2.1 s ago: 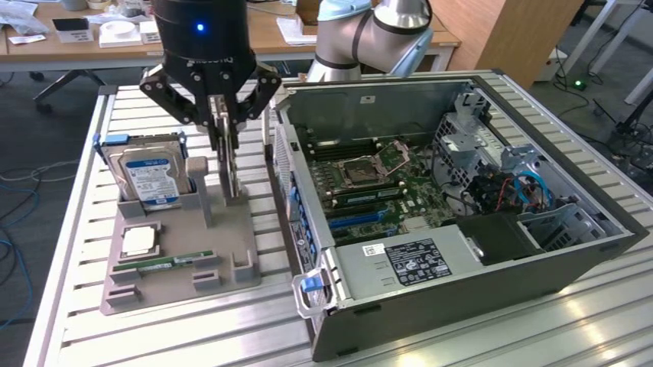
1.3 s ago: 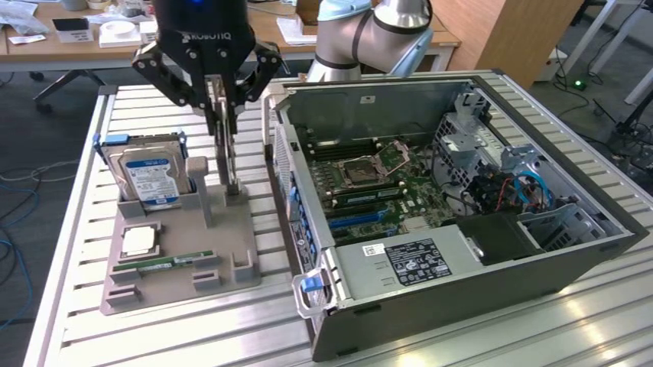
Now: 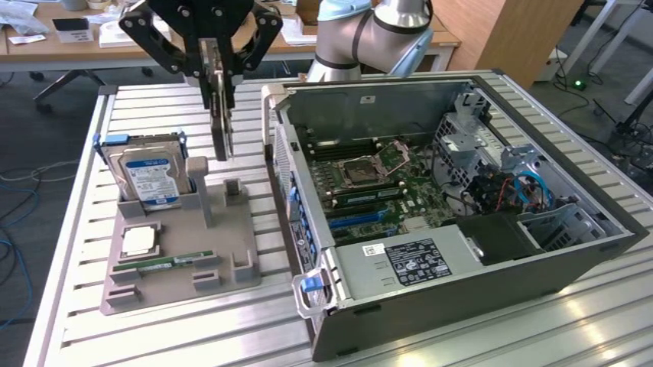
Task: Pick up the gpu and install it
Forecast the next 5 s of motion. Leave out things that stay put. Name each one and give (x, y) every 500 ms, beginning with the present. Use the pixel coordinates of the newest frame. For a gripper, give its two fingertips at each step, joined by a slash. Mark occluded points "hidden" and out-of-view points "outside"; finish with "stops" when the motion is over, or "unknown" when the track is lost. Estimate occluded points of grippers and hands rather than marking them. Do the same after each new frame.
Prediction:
graphics card: (217, 101) (217, 101) (220, 101) (227, 100) (237, 100) (251, 99) (268, 98) (286, 97) (305, 96) (320, 95) (335, 94)
gripper: (228, 107)/(212, 107) (228, 106)/(212, 107) (229, 106)/(213, 107) (237, 106)/(221, 106) (244, 105)/(228, 106) (258, 104)/(242, 105) (276, 102)/(261, 102) (292, 100)/(277, 101) (307, 99)/(292, 99) (323, 98)/(308, 98) (336, 96)/(322, 97)

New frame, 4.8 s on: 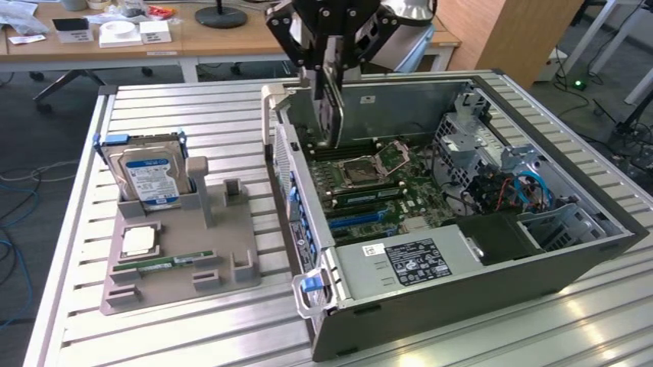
graphics card: (330, 94) (344, 93) (358, 92) (371, 91) (384, 91) (397, 90) (410, 89) (420, 88) (428, 88) (433, 87) (438, 87)
gripper: (331, 97)/(317, 98) (345, 96)/(331, 96) (359, 95)/(345, 95) (373, 94)/(360, 94) (386, 93)/(373, 93) (399, 92)/(386, 92) (410, 91)/(397, 91) (420, 90)/(408, 91) (430, 89)/(418, 90) (439, 89)/(427, 89) (447, 88)/(435, 89)

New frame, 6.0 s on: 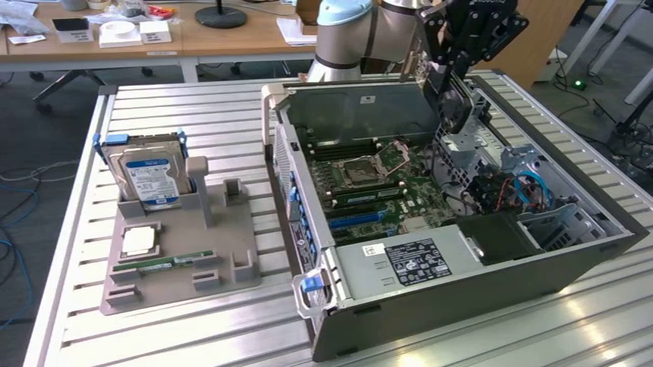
graphics card: (447, 86) (452, 86) (457, 86) (460, 85) (460, 85) (460, 85) (463, 85) (466, 84) (466, 84) (470, 84) (475, 84)
gripper: (449, 88)/(438, 88) (452, 88)/(441, 88) (459, 87)/(447, 88) (462, 87)/(450, 87) (462, 87)/(450, 87) (462, 87)/(451, 87) (465, 87)/(454, 87) (469, 86)/(458, 87) (470, 86)/(458, 87) (474, 86)/(463, 87) (481, 86)/(470, 86)

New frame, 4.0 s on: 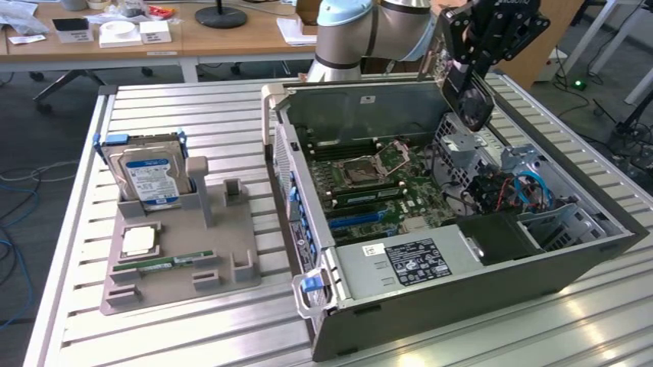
graphics card: (466, 84) (470, 84) (475, 84) (481, 83) stops
gripper: (470, 86)/(458, 87) (474, 86)/(463, 87) (481, 86)/(470, 86) (488, 85)/(477, 86) (493, 85)/(482, 85) stops

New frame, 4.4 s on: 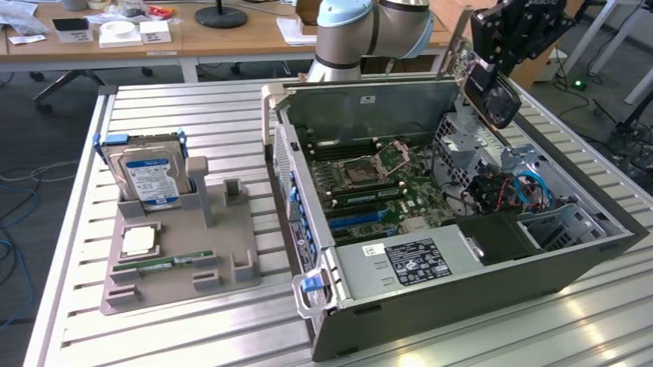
graphics card: (487, 83) (486, 83) (485, 83) (483, 83) (482, 83) (481, 83) (479, 83) (478, 83) stops

